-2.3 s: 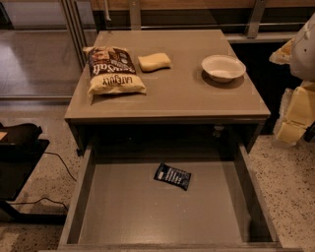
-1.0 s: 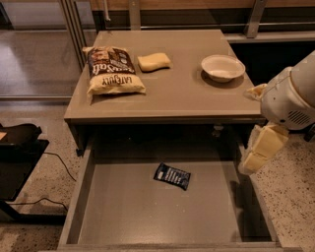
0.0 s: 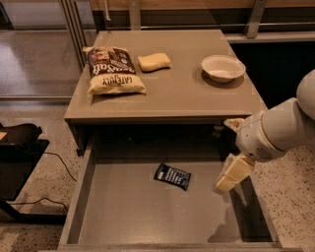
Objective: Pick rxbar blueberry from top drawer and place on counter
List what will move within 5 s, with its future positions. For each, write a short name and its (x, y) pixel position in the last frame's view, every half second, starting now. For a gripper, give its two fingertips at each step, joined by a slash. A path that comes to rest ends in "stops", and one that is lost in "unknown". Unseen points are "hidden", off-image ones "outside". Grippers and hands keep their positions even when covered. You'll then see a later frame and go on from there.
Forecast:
dark blue rxbar: (173, 177) (173, 177) (173, 177) (173, 177) (173, 177) (173, 177) (173, 177) (173, 177) (170, 179) (168, 181) (168, 181)
robot gripper with yellow fingers: (216, 190)/(224, 123) (209, 192)/(218, 128) (202, 194)/(214, 135) (195, 200)/(208, 144) (184, 204)/(199, 150) (172, 206)/(189, 154) (168, 206)/(186, 155) (167, 202)/(183, 158) (167, 196)/(178, 166) (167, 190)/(175, 172) (167, 188)/(175, 171)

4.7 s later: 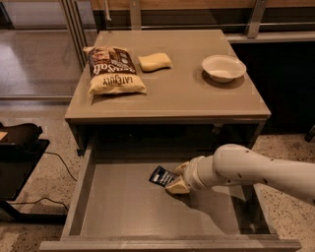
dark blue rxbar: (168, 180) (168, 180) (170, 177) (176, 162) (182, 143) (189, 121) (196, 99) (192, 89) (188, 79) (184, 73) (183, 72)
robot gripper with yellow fingers: (167, 188)/(175, 171) (168, 187)/(176, 170) (170, 184)/(178, 166) (176, 171)/(181, 152) (183, 152)/(187, 133) (191, 130)/(195, 112) (198, 108)/(203, 91) (193, 97)/(200, 82) (188, 86)/(196, 73) (185, 78)/(194, 67) (184, 78)/(192, 67)

